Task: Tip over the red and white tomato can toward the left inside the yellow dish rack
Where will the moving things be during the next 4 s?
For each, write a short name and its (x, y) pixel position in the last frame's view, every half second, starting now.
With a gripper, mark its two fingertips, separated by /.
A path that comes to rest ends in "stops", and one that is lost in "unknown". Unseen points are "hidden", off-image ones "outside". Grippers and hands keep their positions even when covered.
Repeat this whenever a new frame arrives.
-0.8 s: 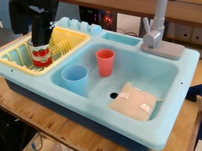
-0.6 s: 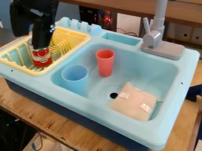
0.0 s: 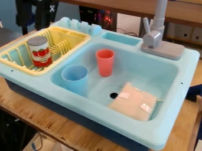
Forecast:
red and white tomato can: (40, 52) (40, 52) (40, 52) (39, 53) (35, 56) (31, 57) (28, 59) (22, 59) (21, 58)
black robot gripper: (24, 26)/(42, 30) (35, 28)/(53, 32) (46, 34)/(63, 38) (53, 44)/(67, 50) (49, 50)/(62, 56) (45, 52)/(60, 58) (43, 52)/(58, 58) (34, 49)/(50, 55) (31, 47)/(47, 53)

